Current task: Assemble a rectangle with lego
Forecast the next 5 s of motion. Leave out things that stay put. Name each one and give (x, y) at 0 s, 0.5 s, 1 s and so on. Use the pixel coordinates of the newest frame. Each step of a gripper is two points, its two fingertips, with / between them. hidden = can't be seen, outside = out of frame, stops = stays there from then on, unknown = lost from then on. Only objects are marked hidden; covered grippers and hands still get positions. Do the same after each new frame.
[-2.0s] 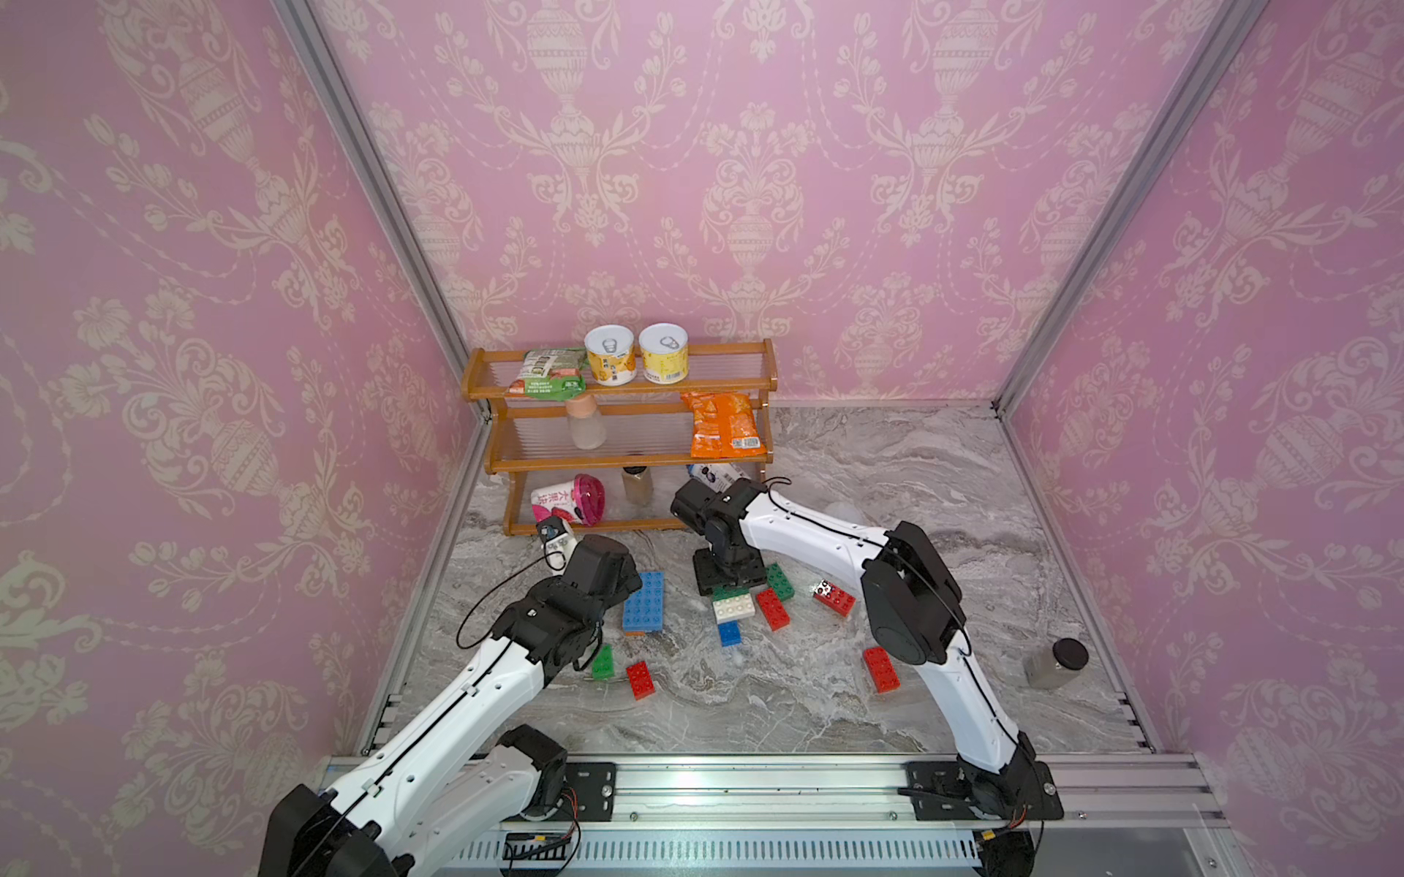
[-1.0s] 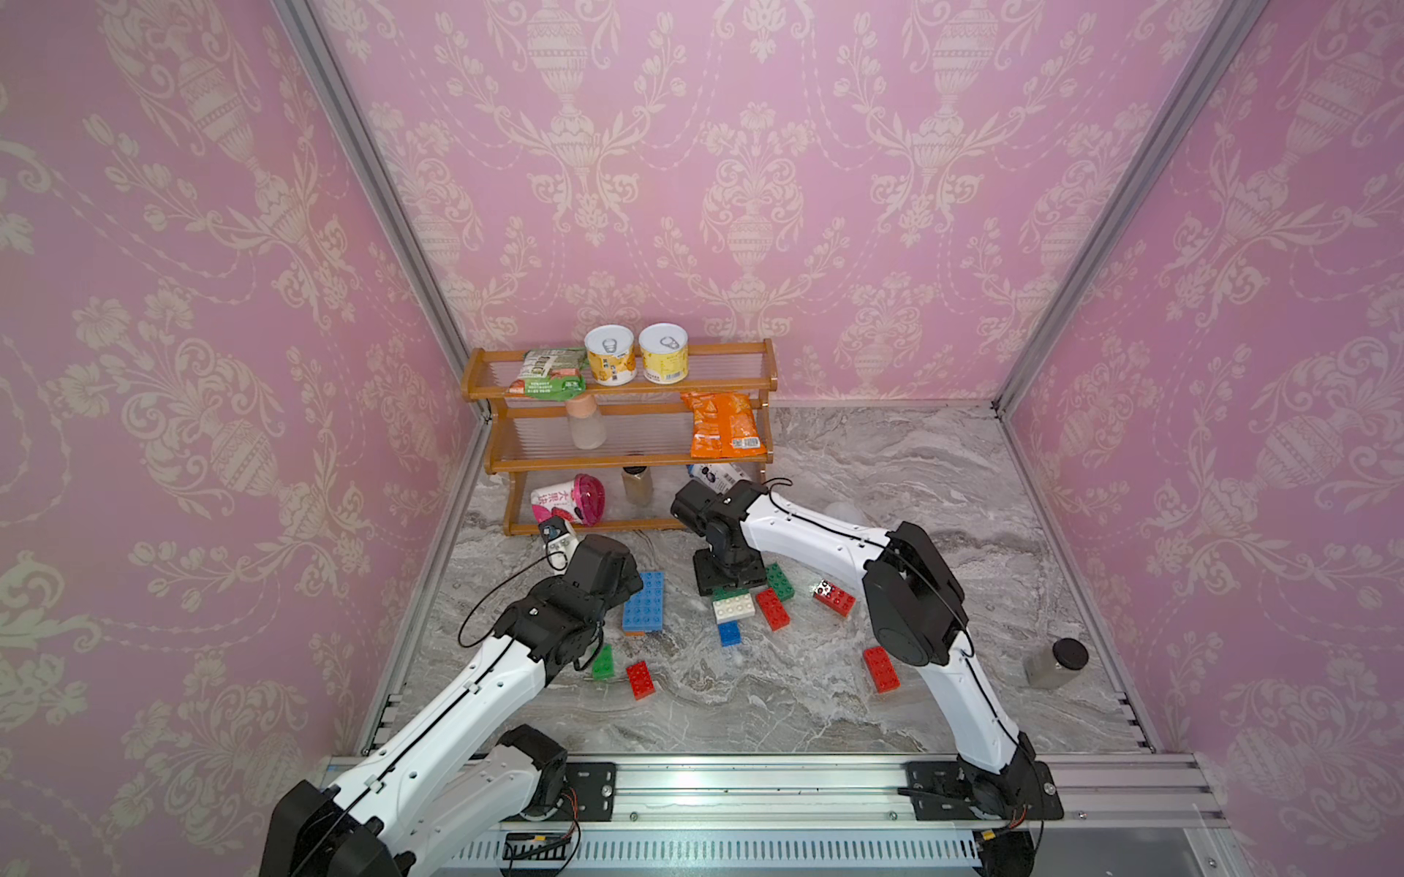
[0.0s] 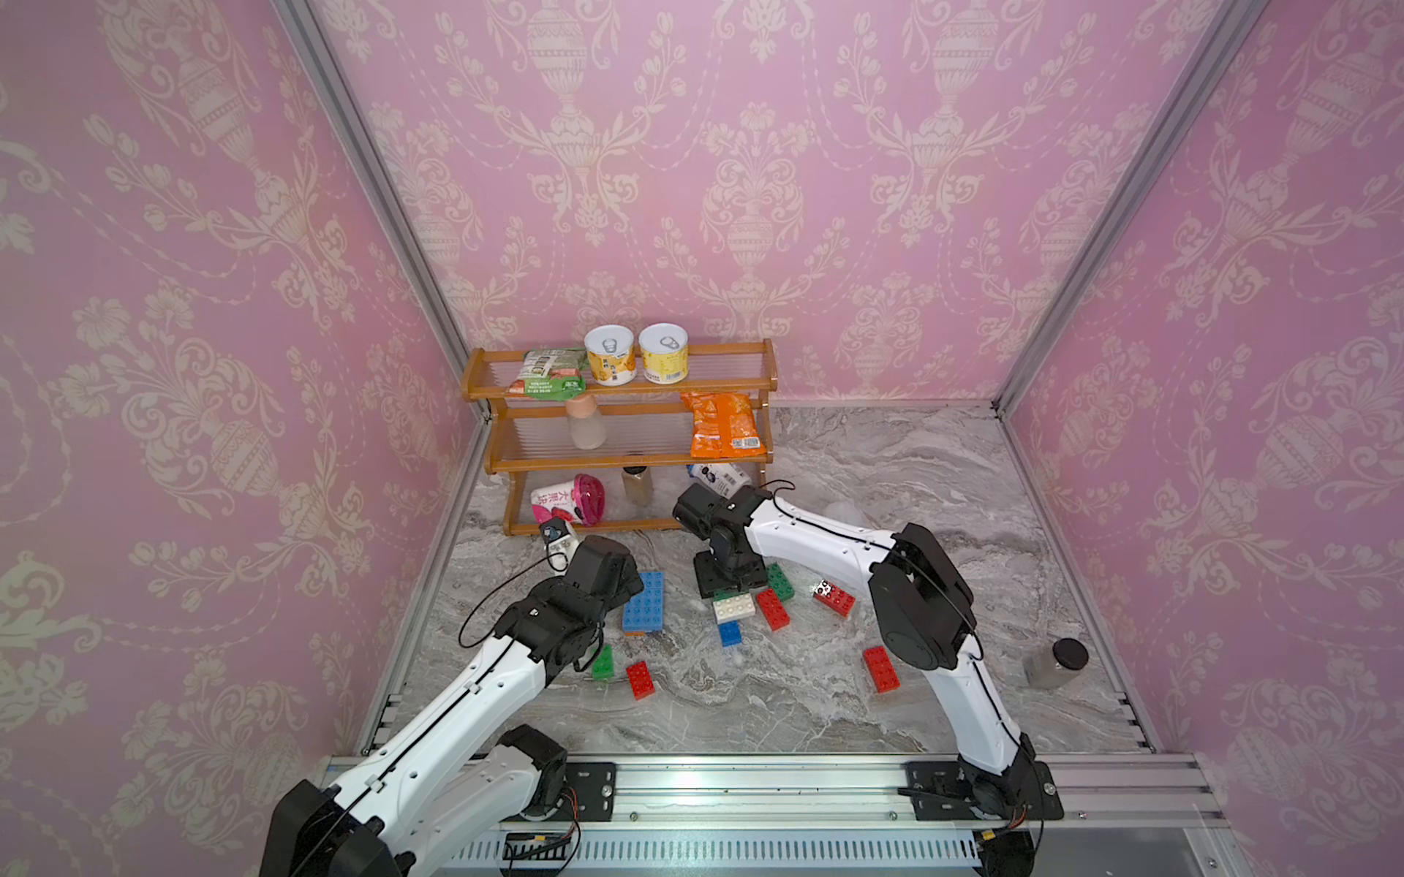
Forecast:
robot's right gripper: (710, 592)/(743, 585) (710, 588)/(743, 581) (709, 585)/(743, 579) (713, 586)/(746, 580) (713, 585)/(747, 580) (714, 585)/(748, 580) (714, 585)/(748, 581) (704, 587)/(753, 580) (712, 564)/(767, 556) (769, 567)/(818, 568) (764, 579)/(805, 578)

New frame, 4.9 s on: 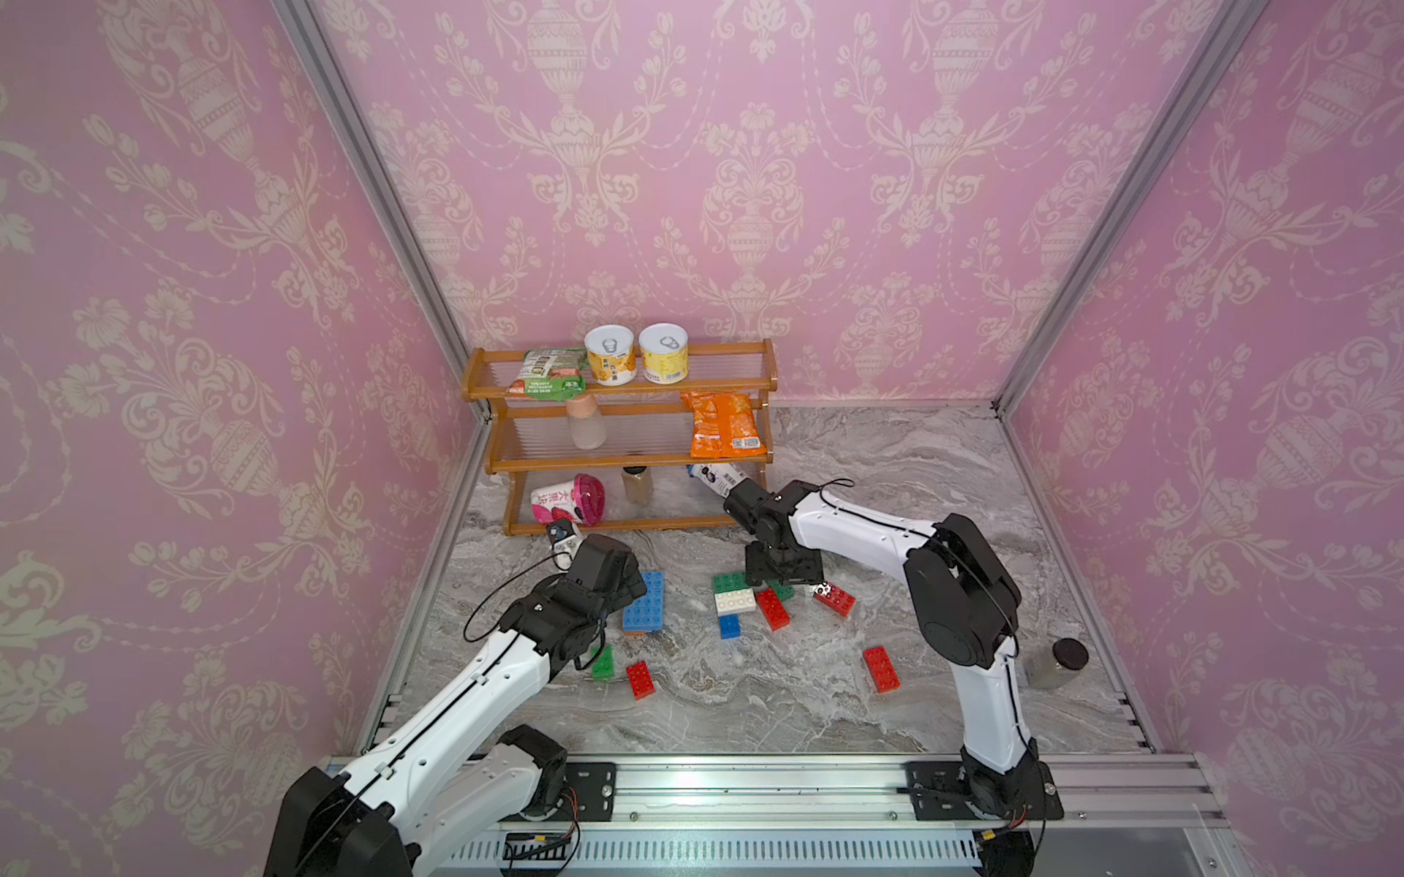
dark green lego brick: (779, 583) (807, 585) (810, 588) (809, 587) (807, 572) (807, 570) (807, 568) (807, 571) (809, 574) hidden hidden
robot's right gripper: (762, 579)/(805, 579) (797, 576)/(833, 579) (801, 585)/(848, 583) (796, 601)/(842, 588) (790, 576)/(834, 568) (777, 569)/(824, 554) (776, 562)/(822, 544) (780, 577)/(822, 561) (786, 578)/(817, 568) (791, 555)/(827, 552) (735, 620)/(774, 617)

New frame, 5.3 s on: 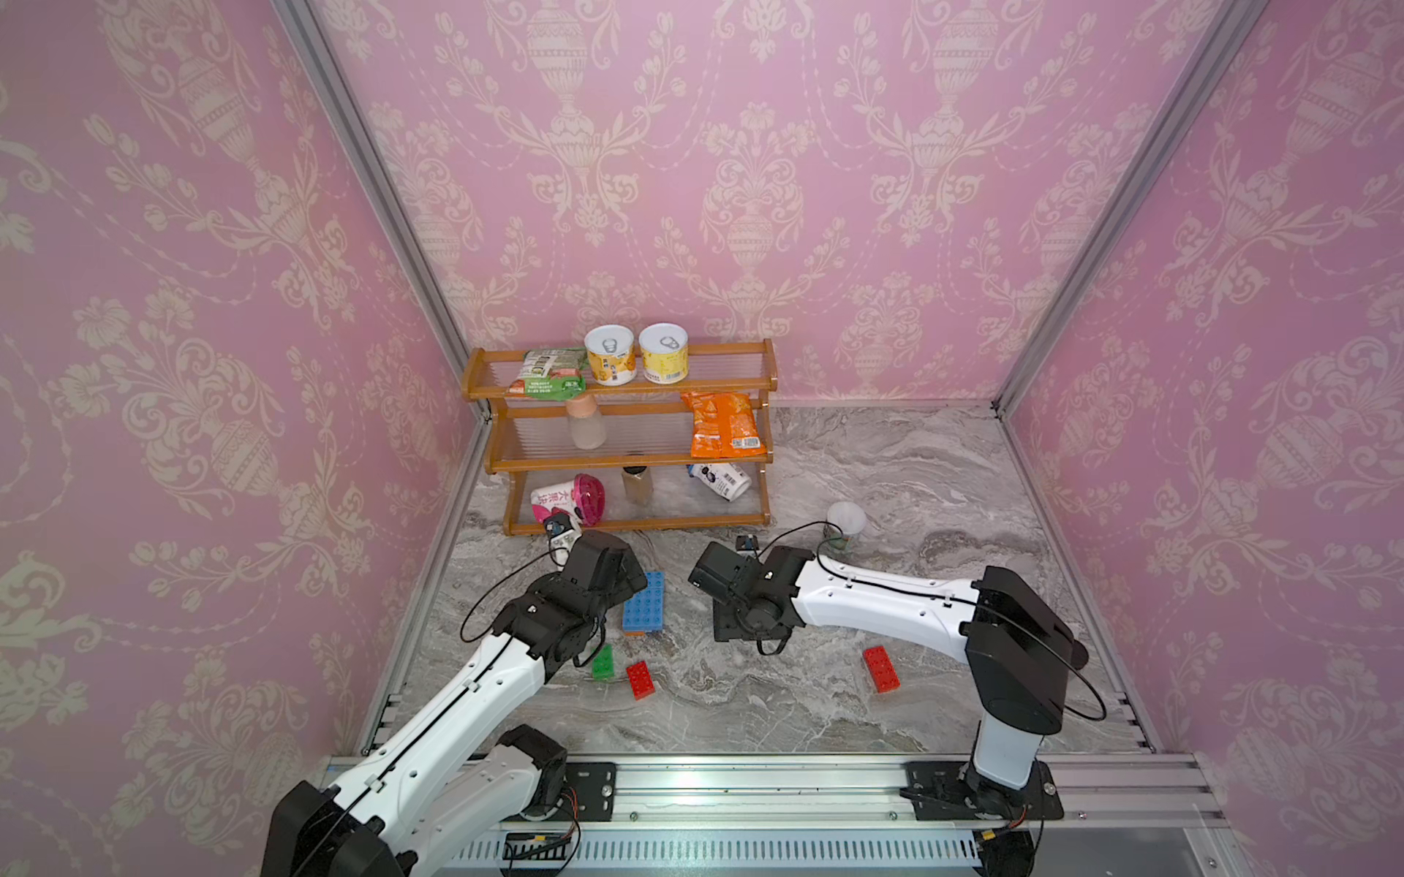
robot's left gripper: (576, 585)/(629, 558) (575, 585)/(629, 558) (576, 585)/(629, 558) (576, 585)/(629, 559) (576, 586)/(630, 559) (576, 586)/(630, 560) (575, 586)/(629, 560) (574, 584)/(628, 559) (573, 583)/(628, 557) (571, 582)/(626, 557) (568, 619)/(612, 599)
robot's right gripper: (723, 624)/(761, 623) (718, 627)/(755, 625) (719, 621)/(756, 618) (720, 622)/(756, 619) (720, 623)/(756, 618) (719, 624)/(755, 619) (707, 622)/(743, 618) (705, 622)/(743, 618) (697, 627)/(745, 621) (729, 597)/(788, 594) (783, 611)/(844, 608)

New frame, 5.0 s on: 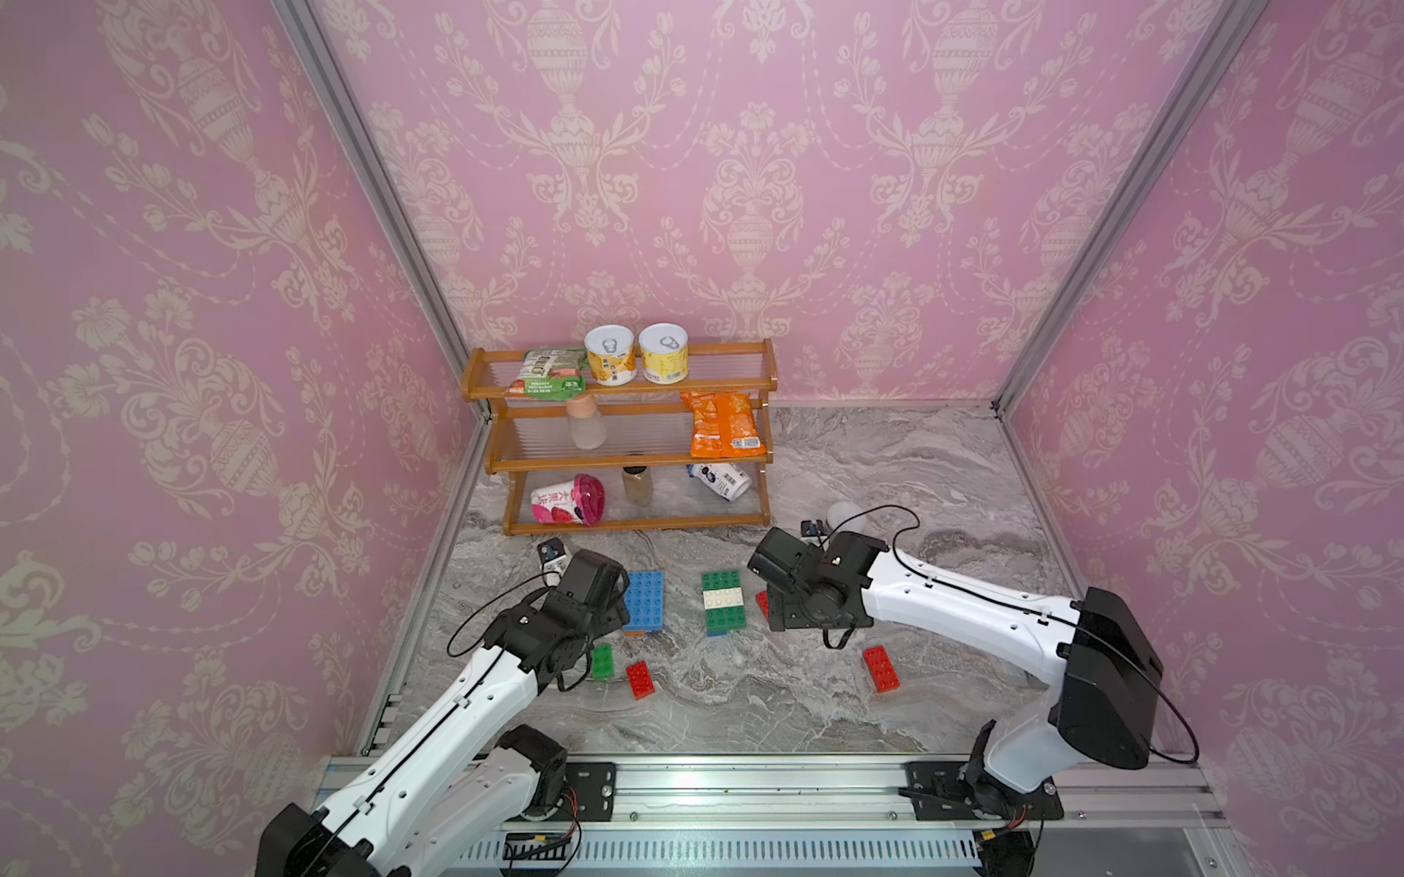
long red lego brick: (772, 607) (772, 607) (772, 607) (772, 607) hidden hidden (842, 616) stops
small bright green lego brick: (603, 662) (603, 662) hidden hidden hidden hidden hidden hidden hidden (783, 616) (783, 616)
robot's left gripper: (568, 619)/(612, 599) (576, 663)/(614, 647) (588, 666)/(606, 659) (595, 622)/(613, 613) (622, 609)/(640, 602) (708, 587)/(727, 584) (756, 586)/(775, 584) (773, 596)/(791, 593) (772, 612)/(790, 609) (769, 611)/(801, 607) (742, 527)/(798, 517)
robot's right gripper: (783, 611)/(844, 608) (791, 612)/(852, 611) (792, 607)/(853, 607) (768, 615)/(811, 613) (772, 609)/(798, 609) (822, 620)/(842, 622) (835, 628)/(873, 631) (859, 596)/(921, 604) (874, 583)/(936, 594) (883, 576)/(947, 589) (864, 565)/(928, 574)

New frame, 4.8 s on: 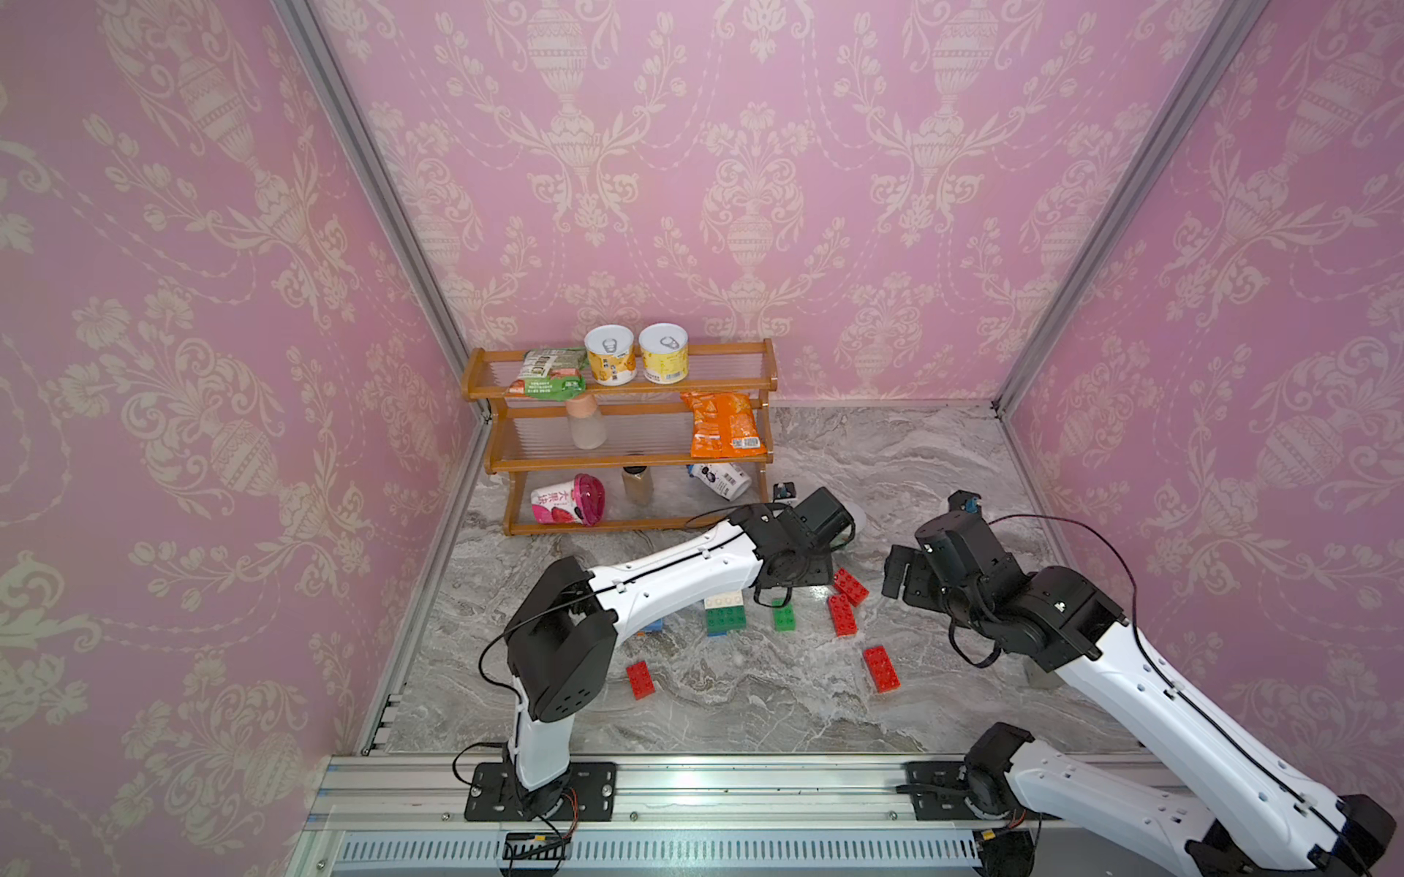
robot's left gripper: (777, 569)/(818, 565) (616, 538)/(677, 516) (503, 579)/(562, 542) (483, 599)/(534, 552) (486, 608)/(536, 562) (490, 610)/(539, 564) (527, 580)/(572, 540) (584, 544)/(628, 516) stops
robot's right gripper: (887, 563)/(951, 577) (798, 586)/(858, 584) (675, 662)/(725, 643) (616, 687)/(658, 665) (625, 697)/(656, 678) (633, 684)/(650, 675) (733, 651)/(752, 645) (783, 652)/(801, 650) (775, 647)/(793, 646) stops

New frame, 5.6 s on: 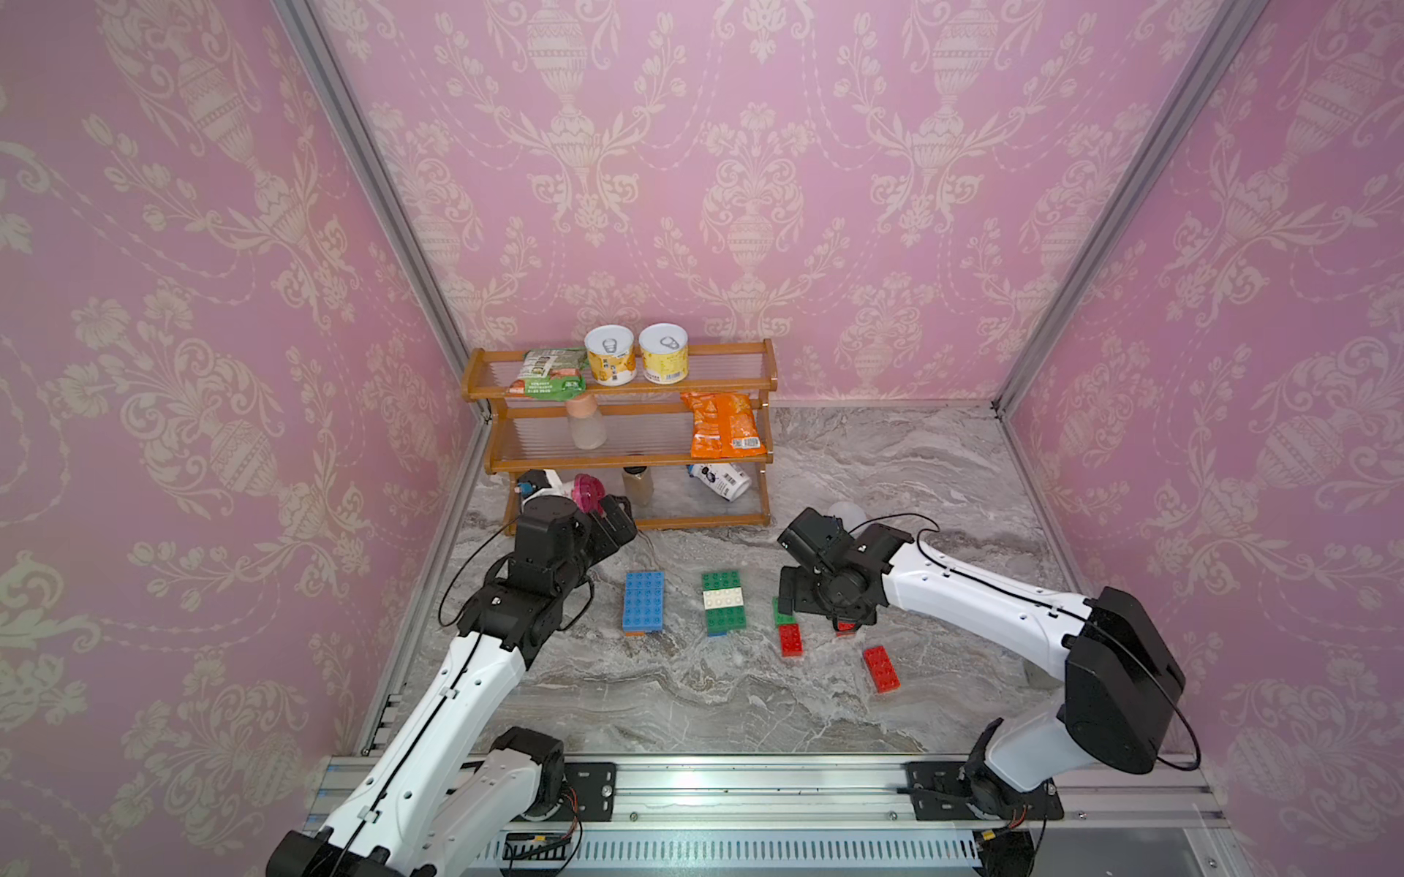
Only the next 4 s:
robot's right gripper: (786, 601)/(843, 609) (770, 614)/(817, 622) (768, 636)/(804, 642) (766, 639)/(800, 643) (762, 635)/(795, 639) (776, 616)/(824, 622) (808, 581)/(861, 601) (812, 581)/(861, 603) (811, 573)/(852, 588)

